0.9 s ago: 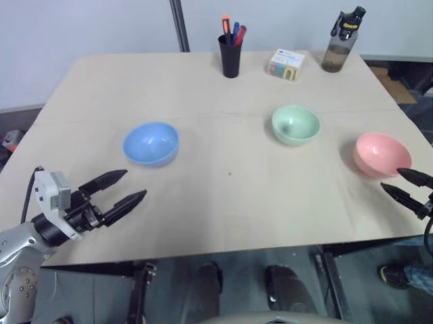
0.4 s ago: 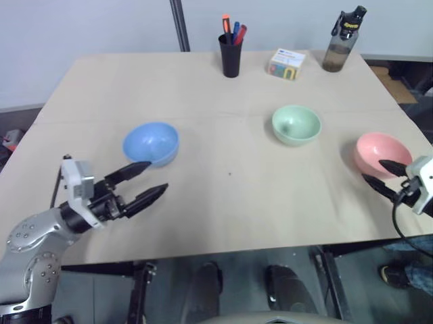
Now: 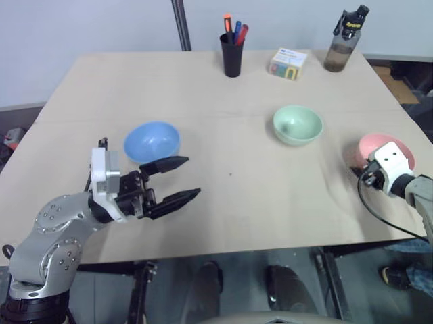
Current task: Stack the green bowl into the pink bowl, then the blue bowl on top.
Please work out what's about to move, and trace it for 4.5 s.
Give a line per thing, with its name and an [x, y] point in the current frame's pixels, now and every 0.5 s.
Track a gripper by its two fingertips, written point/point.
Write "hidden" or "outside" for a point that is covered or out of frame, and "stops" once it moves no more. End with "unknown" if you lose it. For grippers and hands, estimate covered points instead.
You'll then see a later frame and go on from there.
pink bowl: [384, 155] [325, 165] [270, 163] [261, 157] [258, 157] [258, 157] [258, 157] [258, 157] [260, 158] [262, 159]
green bowl: [296, 125] [296, 125] [292, 125] [292, 126] [289, 124] [287, 111] [262, 148] [258, 154] [260, 154] [263, 155]
blue bowl: [151, 144] [151, 144] [146, 145] [145, 145] [145, 145] [145, 145] [145, 145] [145, 145] [178, 135] [232, 121]
left gripper: [189, 159]/[201, 189] [189, 160]/[202, 190] [187, 162]/[200, 191] [183, 161]/[198, 189] [179, 165]/[196, 193] [177, 161]/[195, 188] [158, 151]/[183, 168] [147, 145]/[168, 160] [186, 146]/[195, 153] [237, 140]/[243, 146]
right gripper: [365, 159]/[350, 167] [322, 177]/[307, 184] [258, 178]/[251, 194] [289, 120]/[279, 145] [283, 129]/[280, 143] [282, 128]/[274, 138] [255, 142]/[249, 172] [253, 127]/[243, 164] [275, 133]/[262, 167] [308, 146]/[290, 175]

